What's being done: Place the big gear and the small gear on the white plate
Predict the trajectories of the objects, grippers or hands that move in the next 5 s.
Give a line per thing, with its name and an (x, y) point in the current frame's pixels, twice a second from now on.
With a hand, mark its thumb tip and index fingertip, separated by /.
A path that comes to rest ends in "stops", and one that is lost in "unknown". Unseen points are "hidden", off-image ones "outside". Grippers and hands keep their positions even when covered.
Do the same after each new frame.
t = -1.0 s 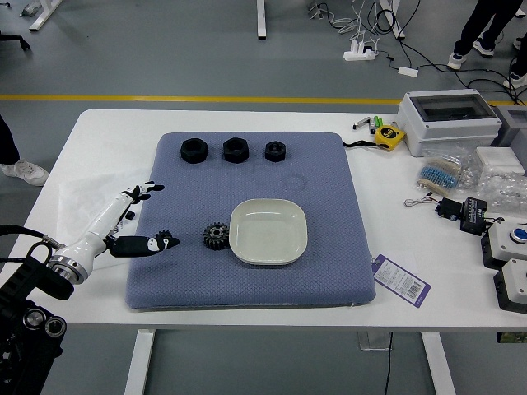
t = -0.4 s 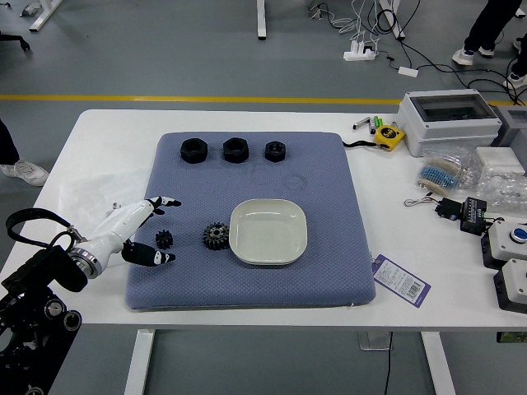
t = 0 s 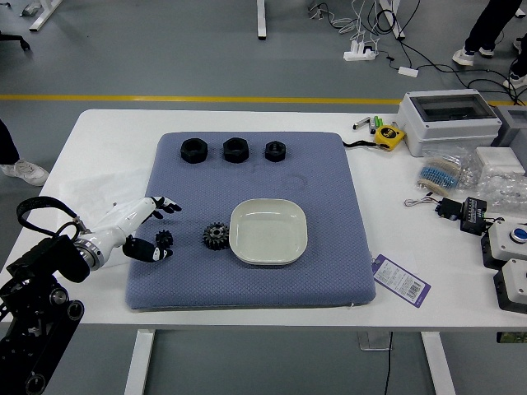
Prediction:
small black gear: (164, 239) (164, 239) (165, 240) (167, 239) (179, 225) (225, 215) (280, 236) (292, 248) stops
white and black robot hand: (172, 252)/(181, 209) (169, 253)/(177, 223) (164, 251)/(174, 231) (166, 249)/(176, 230) (177, 236)/(188, 216) (222, 224)/(233, 202) (271, 231)/(285, 201) (283, 245)/(297, 193) (245, 244)/(258, 190) (215, 252)/(236, 206) (217, 254)/(235, 219)

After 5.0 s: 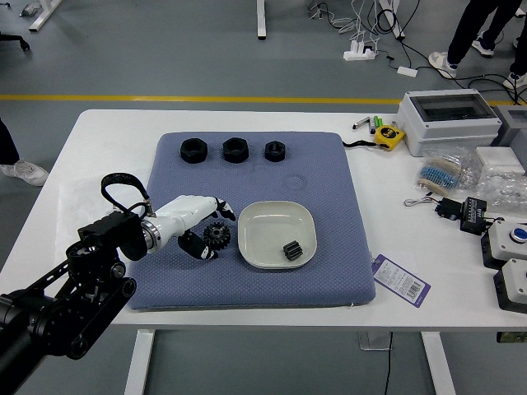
big black gear: (217, 236) (216, 236) (217, 226) (239, 206) (270, 219) (276, 235) stops
white and black robot hand: (217, 254)/(235, 219) (218, 251)/(228, 227) (216, 241)/(230, 216) (236, 222)/(252, 195) (268, 236)/(284, 209) (268, 244)/(281, 209) (265, 202)/(262, 156) (211, 174)/(194, 150) (158, 163)/(161, 161) (133, 157)/(142, 165) (132, 158)/(140, 165)

